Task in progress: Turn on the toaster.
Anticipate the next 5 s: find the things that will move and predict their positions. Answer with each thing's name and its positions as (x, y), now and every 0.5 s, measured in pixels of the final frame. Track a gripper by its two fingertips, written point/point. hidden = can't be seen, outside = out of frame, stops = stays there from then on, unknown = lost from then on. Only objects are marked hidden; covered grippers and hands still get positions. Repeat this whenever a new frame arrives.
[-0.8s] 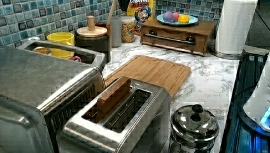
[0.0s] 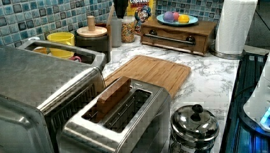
brown toy bread slice: (114, 102) (114, 102) (114, 102) (114, 102) (114, 102) (114, 102) (113, 106) (113, 108) (111, 113) (111, 115) (111, 115)
black robot gripper: (122, 19)/(119, 17) (127, 32)/(125, 30) (132, 44)/(130, 43) (137, 57)/(136, 55) (142, 69)/(141, 68) (150, 78)/(149, 76) (152, 89)/(151, 87) (151, 95)/(151, 93) (148, 102)/(147, 100) (147, 105)/(146, 103) (146, 105)/(146, 103)

